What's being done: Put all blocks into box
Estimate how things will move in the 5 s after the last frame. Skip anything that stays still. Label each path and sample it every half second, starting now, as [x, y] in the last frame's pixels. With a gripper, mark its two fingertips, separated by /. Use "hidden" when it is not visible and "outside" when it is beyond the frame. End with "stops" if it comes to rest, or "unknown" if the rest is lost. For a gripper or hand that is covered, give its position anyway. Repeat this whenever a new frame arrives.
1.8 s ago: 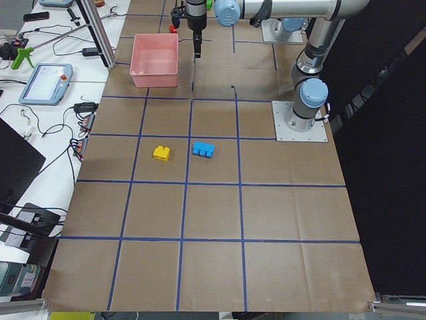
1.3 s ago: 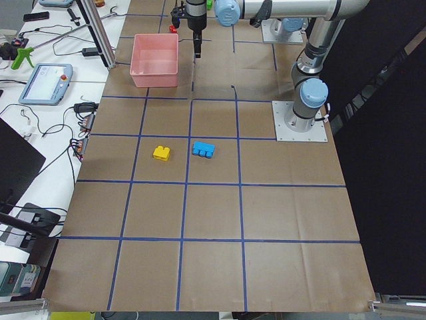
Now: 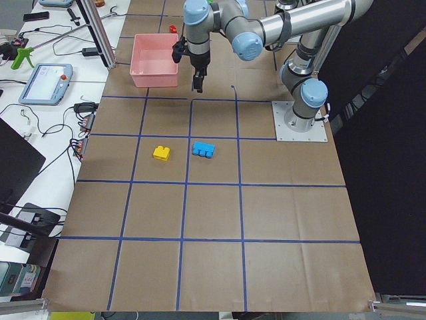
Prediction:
blue block: [204, 149] [204, 149] [204, 149] [204, 149] [204, 149] [203, 145] [199, 133] [196, 121] [174, 87] [153, 53] [152, 48]
robot's left gripper: [200, 92]/[204, 76] [201, 129]/[205, 112] [193, 147]/[199, 131] [190, 157]/[195, 142] [195, 157]/[200, 142] [197, 157]/[202, 142] [200, 153]/[203, 143] [191, 126]/[192, 116] [171, 89]/[169, 79] [156, 60]/[151, 50] [155, 53]/[150, 44]
robot's right gripper: outside outside outside outside [205, 3]/outside [205, 6]/[209, 0] [206, 7]/[209, 1] [206, 7]/[208, 3] outside outside outside

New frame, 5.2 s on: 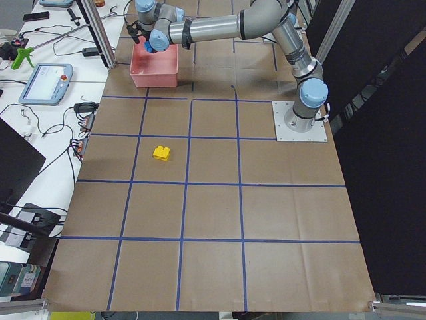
blue block: [152, 47] [154, 53] [157, 60] [159, 67] [159, 67] [159, 67] [159, 67] [159, 67] hidden hidden hidden
yellow block: [161, 153] [161, 153] [161, 153] [161, 153] [161, 153] [161, 153] [161, 153] [161, 154] [158, 133] [155, 112] [153, 94]
green block: hidden hidden hidden [160, 36] [159, 37] [158, 42] [159, 55] [159, 55] hidden hidden hidden
robot's left gripper: [155, 53]/[149, 43] [158, 58]/[153, 43] [164, 85]/[167, 72] [171, 123]/[177, 109] [166, 157]/[174, 143] [162, 162]/[171, 147] [163, 162]/[171, 148] [161, 160]/[169, 146] [161, 157]/[166, 147] [156, 131]/[159, 121] [155, 87]/[151, 77]
robot's right gripper: outside outside [160, 16]/[162, 10] [158, 41]/[161, 34] [157, 49]/[160, 39] [155, 41]/[158, 32] [154, 36]/[158, 27] [153, 16]/[158, 8] [157, 8]/outside [165, 16]/[171, 8] [173, 26]/[181, 18]

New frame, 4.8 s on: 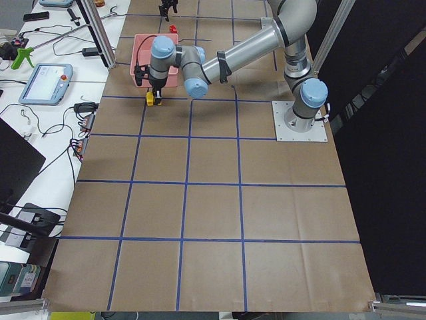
yellow block: [153, 99] [152, 85] [152, 72] [151, 63] stops
red block: [173, 29] hidden hidden hidden hidden hidden [164, 18] [160, 21] [158, 39] [153, 51] [148, 63]
robot's left gripper: [156, 101]/[154, 91] [149, 64]/[143, 55] [147, 51]/[137, 41] [149, 51]/[136, 39] [148, 61]/[142, 47] [170, 70]/[172, 57] [195, 60]/[200, 48] [202, 51]/[207, 37] [203, 60]/[206, 46] stops
robot's right gripper: [170, 23]/[178, 15] [173, 30]/[183, 23] [169, 31]/[180, 26] [171, 34]/[180, 29] [172, 34]/[179, 31] [171, 32]/[176, 30] [163, 19]/[167, 17] [159, 26]/[164, 24] [157, 44]/[161, 42] [154, 49]/[163, 44] [152, 44]/[163, 39]

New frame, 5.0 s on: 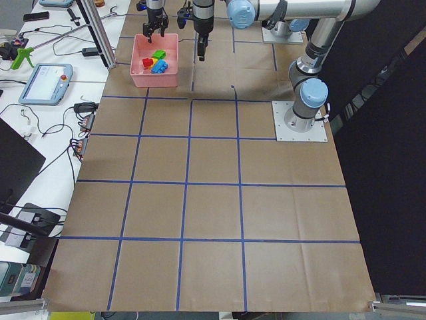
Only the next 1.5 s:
robot's right gripper: [152, 44]/[163, 39] [157, 18]/[163, 11] outside outside

